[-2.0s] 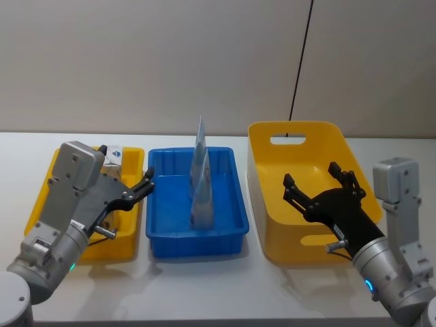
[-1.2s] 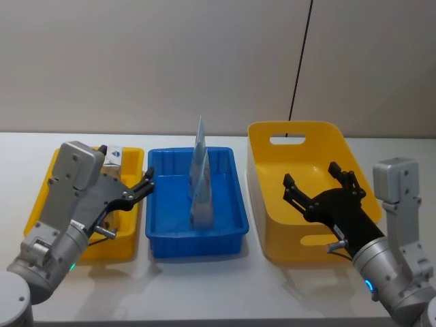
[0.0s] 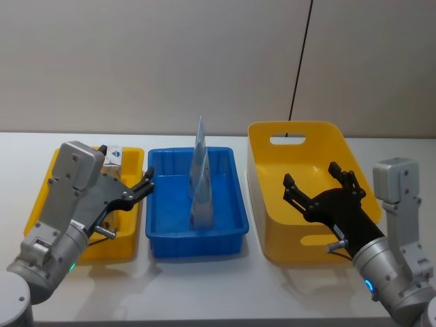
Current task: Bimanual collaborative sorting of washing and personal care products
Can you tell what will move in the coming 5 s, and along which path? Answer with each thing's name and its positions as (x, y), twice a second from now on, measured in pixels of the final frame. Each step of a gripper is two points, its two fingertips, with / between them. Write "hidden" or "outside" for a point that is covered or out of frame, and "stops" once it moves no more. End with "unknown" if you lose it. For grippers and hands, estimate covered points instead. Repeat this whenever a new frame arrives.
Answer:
robot's left gripper: (106, 148)/(150, 170) (106, 148)/(150, 170) (106, 148)/(150, 170) (106, 148)/(150, 170) (104, 160)/(147, 181) (96, 183)/(138, 202) (89, 188)/(130, 206) (84, 188)/(125, 205) (83, 186)/(123, 202) (79, 185)/(119, 199) (84, 189)/(124, 202)

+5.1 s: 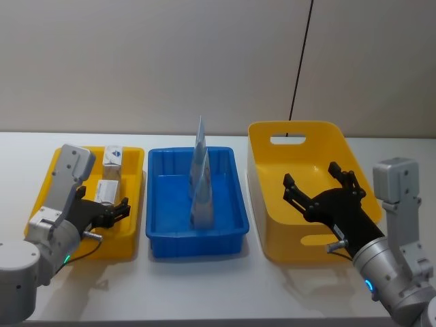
white wrapped rectangular pack: (107, 205) (107, 205) (106, 204) (106, 204) (101, 206) (95, 200) (99, 185) (118, 178) (144, 188) (174, 214) (206, 232)
robot's left gripper: (85, 189)/(124, 202) (92, 191)/(120, 200) (99, 193)/(113, 198) (99, 193)/(113, 198) (94, 197)/(108, 202) (87, 187)/(101, 193) (91, 165)/(104, 175) (113, 157)/(124, 171) (143, 168)/(150, 185) (175, 190)/(179, 210) (212, 210)/(213, 231)

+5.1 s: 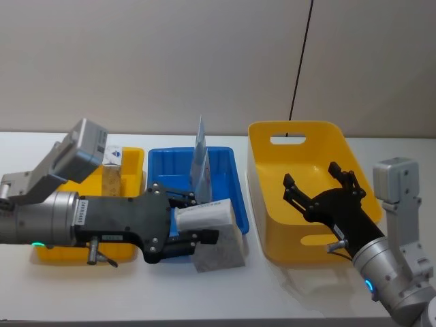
white wrapped rectangular pack: (212, 235) (220, 239) (224, 240) stops
robot's left gripper: (216, 211)/(217, 233) (226, 215)/(227, 237) (229, 217)/(230, 238) stops

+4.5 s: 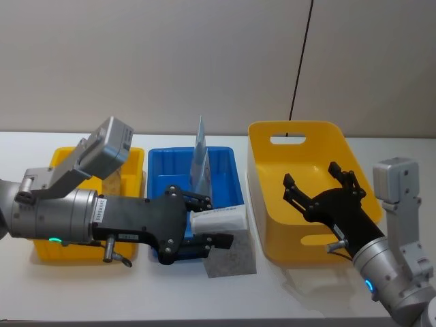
robot's right gripper: (288, 176)/(332, 163) (288, 176)/(332, 163) (283, 180)/(326, 164) (280, 195)/(318, 169) (281, 219)/(312, 181) (289, 250)/(307, 199) (290, 267)/(300, 209) (274, 256)/(286, 200) (261, 267)/(271, 210) (244, 269)/(255, 215) (225, 276)/(236, 222)

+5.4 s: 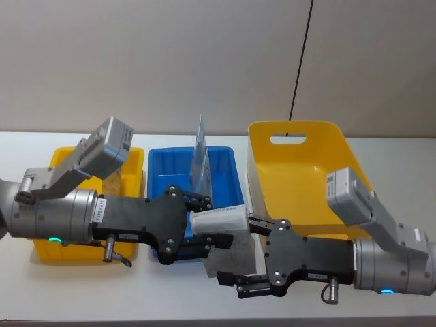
white wrapped rectangular pack: (224, 240) (224, 242) (224, 244) (224, 242) (230, 230) (250, 211) (278, 187) (303, 165) (315, 146) stops
robot's left gripper: (230, 217)/(231, 238) (230, 217)/(231, 238) (231, 213)/(232, 242) (230, 202)/(231, 255) (222, 187)/(225, 243) (200, 171)/(213, 220) (177, 167)/(196, 209) (173, 171)/(194, 210) (179, 176)/(202, 213) (181, 179)/(205, 214) (182, 179)/(206, 215)
robot's right gripper: (217, 275)/(227, 225) (216, 263)/(221, 237) (216, 261)/(220, 241) (215, 259)/(219, 240) (221, 246)/(227, 228) (241, 223)/(250, 207) (268, 199)/(280, 187) (293, 175)/(307, 165) (302, 156)/(317, 148) (309, 150)/(324, 144) (305, 157)/(320, 152)

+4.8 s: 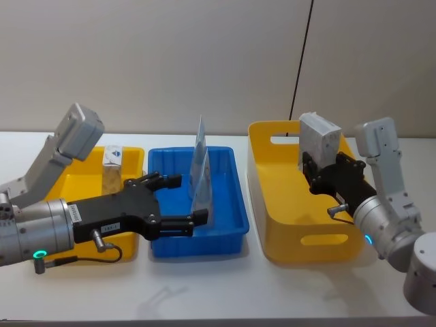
white wrapped rectangular pack: (319, 145) (314, 153) (310, 175) (315, 208) (323, 224) (324, 226) (324, 226) (324, 226) hidden hidden (324, 226)
robot's right gripper: (307, 154)/(322, 149) (303, 163)/(318, 158) (302, 167)/(316, 162) (292, 172)/(324, 161) (289, 174)/(328, 160) (290, 174)/(328, 160) (279, 175)/(316, 159) (261, 173)/(299, 156) (243, 180)/(280, 161) (226, 191)/(263, 169) (212, 195)/(249, 172)

